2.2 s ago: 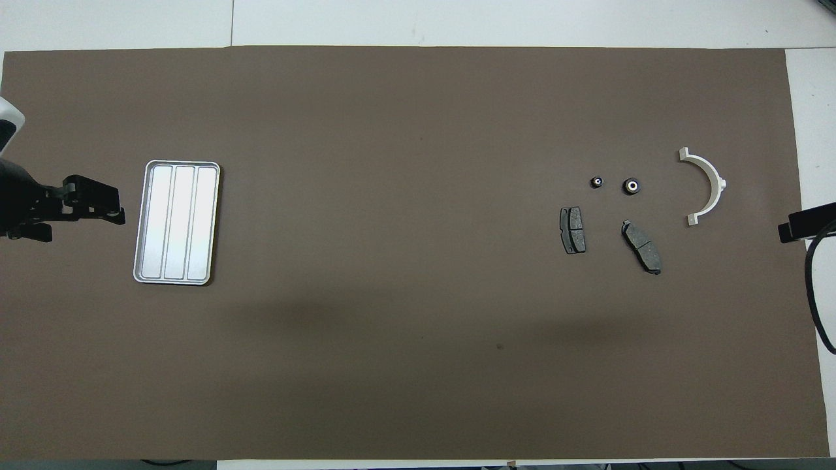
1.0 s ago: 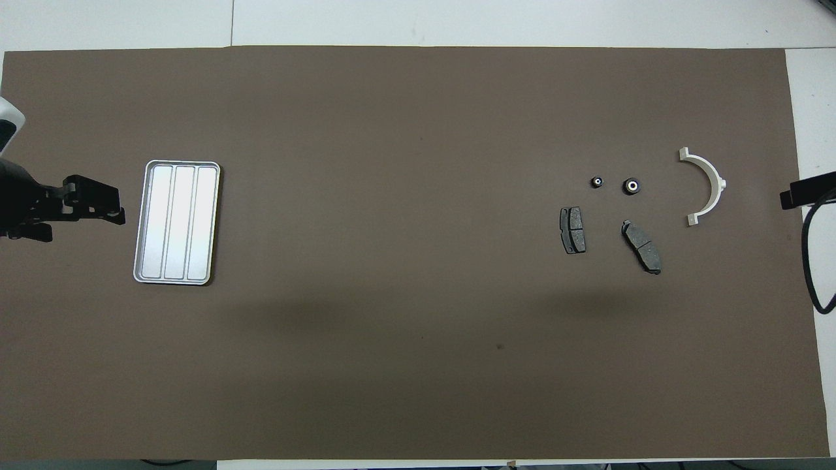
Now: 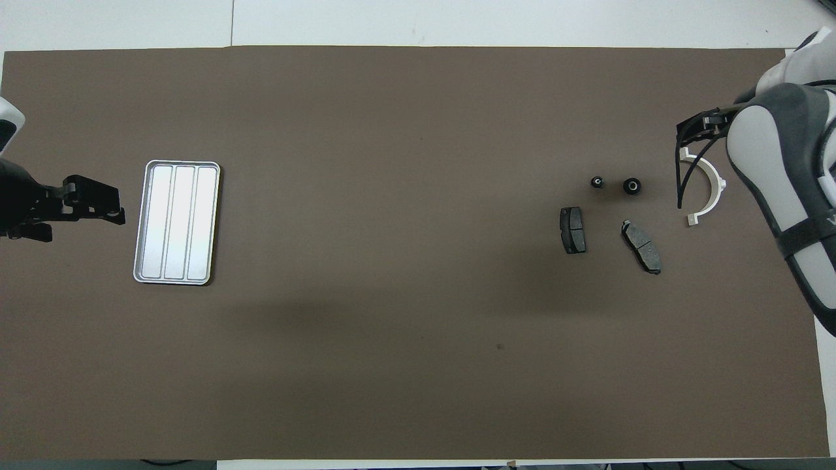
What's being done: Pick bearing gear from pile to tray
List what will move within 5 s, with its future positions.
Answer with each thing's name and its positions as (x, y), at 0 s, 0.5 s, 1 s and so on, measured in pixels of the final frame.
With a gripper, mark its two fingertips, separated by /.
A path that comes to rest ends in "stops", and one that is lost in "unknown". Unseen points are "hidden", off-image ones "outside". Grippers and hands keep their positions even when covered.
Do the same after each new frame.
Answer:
robot's right gripper: (734, 134)/(681, 139) (677, 134)/(631, 137) (658, 142)/(616, 145) (667, 160)/(621, 162) (662, 170)/(616, 172) (659, 177)/(615, 179) (658, 179)/(613, 181) (651, 181)/(615, 183) (640, 182)/(624, 183) (650, 166)/(633, 167) (641, 128)/(620, 129)

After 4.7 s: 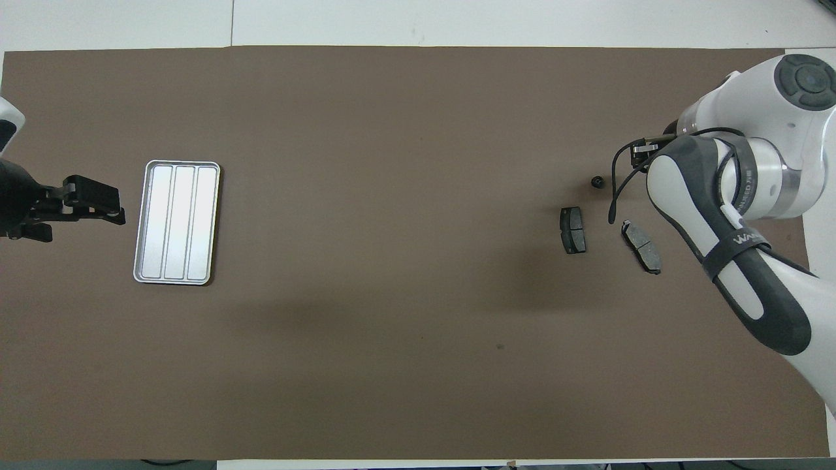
robot's left gripper: (116, 215)/(46, 232) (116, 215)/(46, 232) (116, 215)/(46, 232) (116, 215)/(46, 232) (116, 217)/(47, 234) (115, 218)/(45, 235) (113, 219)/(44, 236) (125, 213)/(57, 231) (262, 189)/(208, 216) (386, 207)/(343, 230) (407, 200)/(368, 222)
robot's right gripper: (660, 145)/(642, 146) (573, 138)/(552, 139) (479, 184)/(460, 183) (435, 210)/(417, 208) (416, 223)/(400, 221) (416, 226)/(400, 225) (425, 226)/(395, 223) (460, 199)/(417, 191) (566, 140)/(518, 133) (645, 131)/(599, 131) (629, 159)/(585, 162)

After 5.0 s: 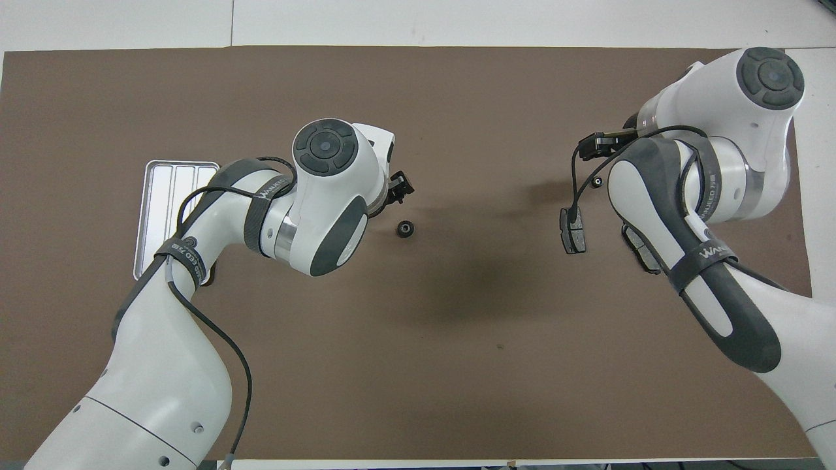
larger black bearing gear: (406, 228) (406, 228) (406, 228) hidden hidden (333, 196) (238, 200) (177, 222) (174, 238) (183, 247) (187, 249)
robot's left gripper: (408, 200)/(369, 222) (418, 208)/(378, 230) (416, 210)/(381, 230) (416, 218)/(391, 232) (409, 222)/(395, 230) (362, 194)/(347, 204) (239, 192)/(221, 199) (170, 215)/(153, 219) (184, 239)/(168, 242) (189, 240)/(172, 244) (191, 243)/(174, 246)
robot's right gripper: (629, 159)/(585, 162) (635, 161)/(593, 163) (626, 169)/(585, 172) (620, 175)/(581, 178) (612, 178)/(580, 180) (601, 177)/(590, 177) (587, 170)/(575, 170) (524, 157)/(510, 156) (427, 208)/(413, 206) (405, 228)/(393, 227) (409, 235)/(397, 233)

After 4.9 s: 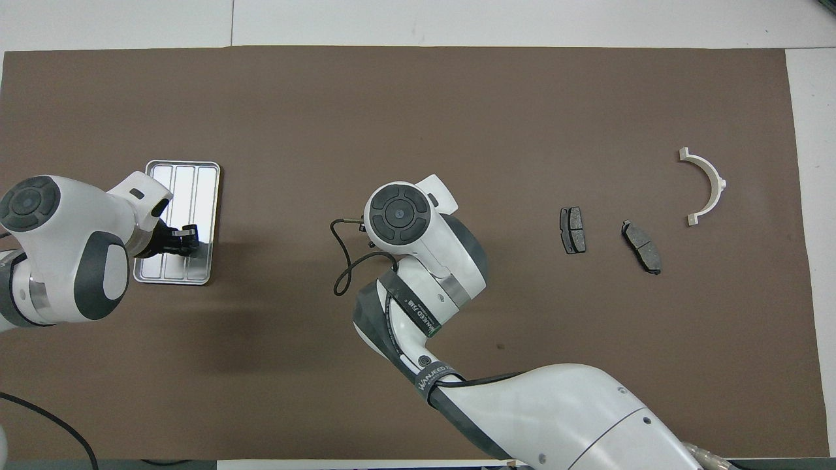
smaller black bearing gear: hidden hidden hidden (400, 238) (400, 238) (400, 238) hidden hidden hidden hidden (235, 201)
robot's left gripper: (191, 243)/(174, 246) (193, 240)/(169, 244) (197, 216)/(173, 223) (280, 208)/(256, 218) (376, 204)/(353, 217) (405, 215)/(383, 226) (404, 230)/(382, 240) (409, 228)/(388, 238) (404, 230)/(394, 235) (367, 217)/(357, 223) (248, 195)/(236, 200)
robot's right gripper: (409, 235)/(397, 233) (409, 235)/(397, 233) (415, 233)/(384, 226) (472, 176)/(435, 167) (609, 131)/(565, 131) (736, 145)/(686, 149) (822, 185)/(749, 191) outside/(770, 201) outside/(790, 207) outside/(786, 214) outside/(785, 214)

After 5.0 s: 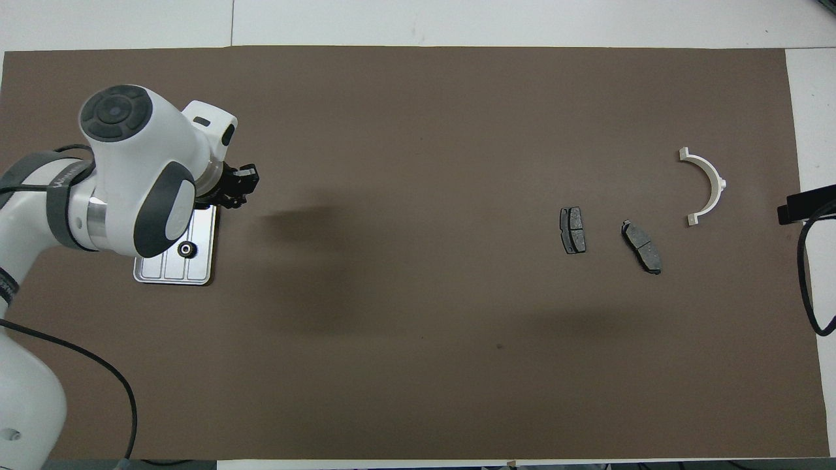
smaller black bearing gear: (235, 201) (169, 200) (162, 206) (170, 210) stops
robot's left gripper: (245, 195)/(233, 200) (167, 193)/(155, 196) (169, 203)/(158, 207) (174, 204)/(163, 208) (180, 201)/(156, 208) (134, 179)/(79, 195) (84, 215)/(17, 236) (89, 215)/(23, 235) (94, 207)/(28, 225) (94, 191)/(28, 208) (102, 181)/(35, 198)

